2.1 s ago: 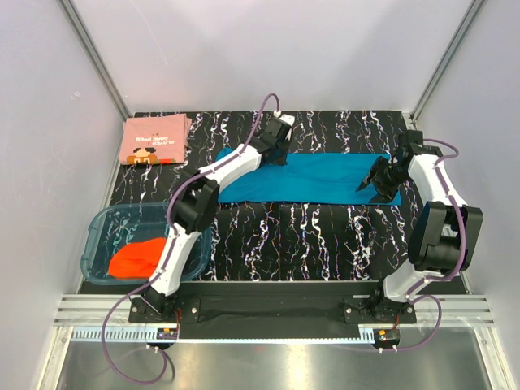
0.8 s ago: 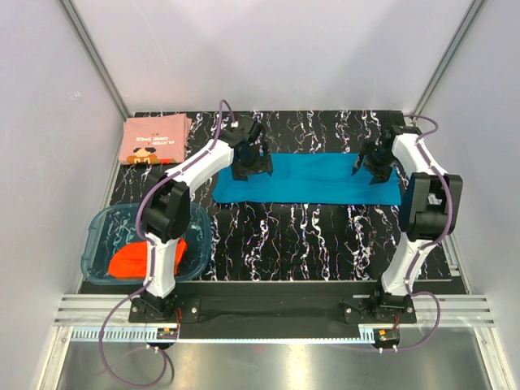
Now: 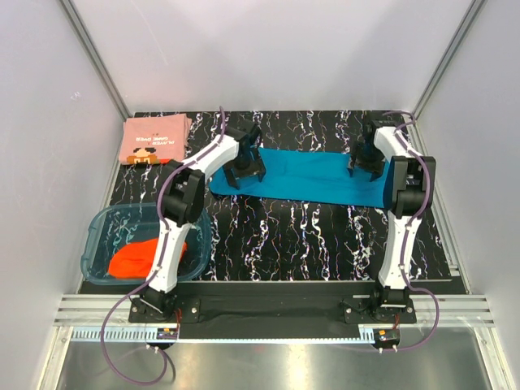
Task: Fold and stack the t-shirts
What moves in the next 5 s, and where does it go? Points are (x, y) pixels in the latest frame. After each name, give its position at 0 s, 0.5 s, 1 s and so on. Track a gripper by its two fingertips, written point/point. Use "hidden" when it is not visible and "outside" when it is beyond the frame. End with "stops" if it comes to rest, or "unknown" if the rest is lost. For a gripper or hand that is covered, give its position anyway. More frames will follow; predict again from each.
teal t-shirt: (304, 176) (303, 191) (289, 203) (289, 203) (289, 203) (288, 203) (280, 199) (278, 198) (278, 198) (278, 196) (277, 193)
robot's left gripper: (238, 188)/(259, 180) (236, 174)/(257, 176) (246, 155)/(265, 157) (241, 147)/(260, 145) (260, 199)/(277, 200) (260, 181)/(278, 178) (246, 185)/(264, 179) (230, 200)/(249, 197) (204, 187)/(226, 183) (200, 204)/(222, 201) (205, 208)/(227, 205)
robot's right gripper: (351, 176)/(370, 180) (338, 208)/(358, 214) (289, 224)/(310, 230) (311, 226)/(324, 228) (320, 241)/(330, 242) (308, 253)/(320, 256) (292, 234)/(309, 238) (291, 208)/(308, 211) (273, 170)/(293, 170) (261, 170)/(280, 167) (268, 158)/(286, 163)

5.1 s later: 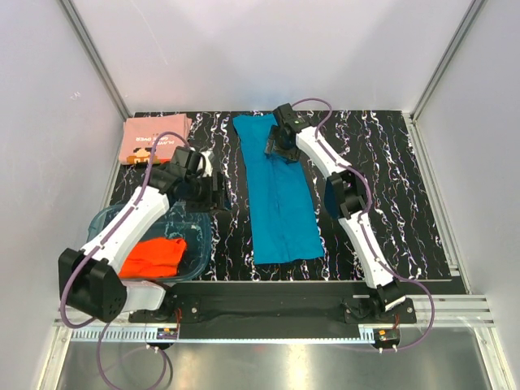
teal t-shirt: (277, 192) (279, 193) (279, 193) (279, 193) (279, 193) (279, 193) (279, 193) (279, 193) (279, 193) (277, 185) (275, 171)
robot's left gripper: (211, 212)/(232, 209) (231, 245)/(249, 245) (245, 268)/(260, 265) (251, 269)/(261, 265) (255, 269)/(260, 267) (256, 268)/(258, 267) (256, 268)/(258, 267) (256, 268)/(257, 268) (257, 268)/(257, 268) (251, 256)/(251, 256) (249, 203)/(249, 203)
robot's right gripper: (267, 158)/(285, 163) (280, 171)/(304, 173) (320, 239)/(333, 243) (320, 237)/(331, 241) (323, 242)/(333, 247) (324, 254)/(334, 259) (319, 254)/(331, 262) (318, 256)/(326, 262) (321, 259)/(321, 259) (314, 236)/(314, 236) (305, 194)/(305, 194)

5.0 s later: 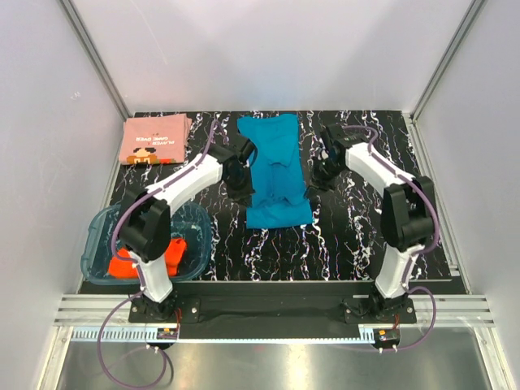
teal t-shirt: (275, 171) (274, 166) (274, 165) (274, 164) (274, 163) (274, 163) (273, 163) (276, 167) (281, 176) (283, 179) (283, 182)
robot's left gripper: (250, 205)/(250, 205) (244, 183)/(244, 183) (246, 179)/(246, 179) (245, 175)/(246, 175) (240, 171)/(249, 168) (236, 167)/(248, 163) (258, 204)/(264, 202) (250, 217)/(256, 216) (242, 236)/(247, 235) (257, 214)/(264, 213) (262, 228)/(267, 226)
robot's right gripper: (305, 197)/(305, 197) (303, 175)/(303, 175) (302, 174)/(302, 174) (304, 171)/(304, 171) (300, 168)/(301, 168) (299, 156)/(310, 163) (301, 188)/(301, 188) (307, 206)/(307, 206) (312, 228)/(312, 228) (293, 203)/(295, 204) (284, 229)/(284, 229)

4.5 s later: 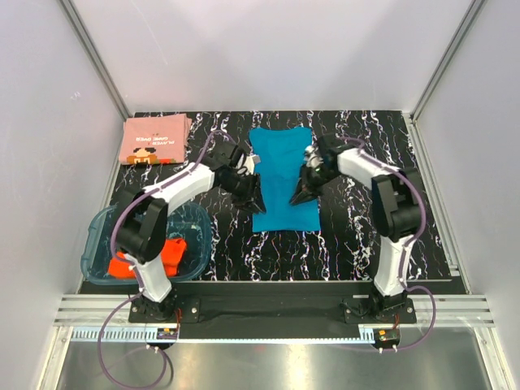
robot's left gripper: (259, 213)/(266, 212) (262, 228)/(267, 226) (258, 198)/(265, 196) (259, 191)/(265, 188) (232, 207)/(246, 204) (236, 240)/(251, 236) (235, 241)/(252, 235) (242, 239)/(256, 231) (252, 240)/(262, 232) (252, 240)/(261, 232) (254, 235)/(254, 235)
robot's right gripper: (290, 204)/(291, 205) (284, 229)/(284, 229) (290, 193)/(290, 193) (301, 191)/(302, 191) (313, 201)/(323, 207) (311, 230)/(320, 239) (310, 227)/(317, 235) (315, 231)/(315, 231) stops

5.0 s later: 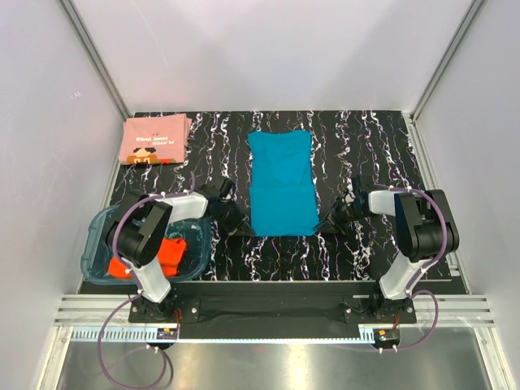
teal t-shirt: (282, 184) (284, 188) (279, 209) (278, 192) (280, 186) (281, 181) (283, 175) (284, 174) (284, 174) (286, 170) (287, 168)
robot's left gripper: (254, 234)/(254, 234) (249, 237)/(249, 237) (240, 259)/(240, 259) (244, 200)/(244, 200) (247, 174)/(247, 174) (246, 157)/(246, 157) (250, 150)/(252, 149) (238, 138)/(244, 135) (264, 169)/(267, 168) (265, 149)/(270, 147) (265, 151)/(268, 149)
robot's right gripper: (316, 231)/(316, 231) (315, 237)/(315, 237) (314, 256)/(314, 256) (310, 206)/(310, 206) (313, 183)/(313, 183) (311, 168)/(311, 168) (309, 153)/(313, 156) (311, 146)/(319, 152) (302, 152)/(302, 153) (304, 145)/(307, 148) (290, 154)/(293, 157)

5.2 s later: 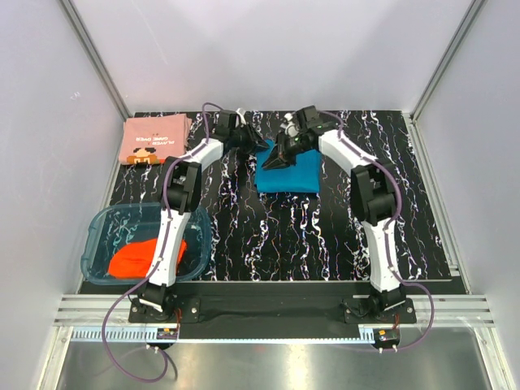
robot's left gripper: (266, 147)/(268, 145) (265, 149)/(268, 147) (265, 149)/(267, 148) (264, 150)/(268, 146) (262, 138)/(268, 132) (243, 136)/(251, 133) (218, 161)/(228, 157) (205, 168)/(216, 162) (204, 180)/(214, 173) (206, 184)/(217, 177) (201, 180)/(211, 174)
robot's right gripper: (263, 168)/(265, 169) (267, 187)/(267, 188) (282, 184)/(282, 184) (287, 191)/(287, 191) (306, 142)/(307, 142) (307, 142)/(308, 144) (285, 141)/(302, 143) (260, 161)/(282, 158) (254, 175)/(274, 168) (258, 205)/(270, 182) (262, 205)/(267, 183)

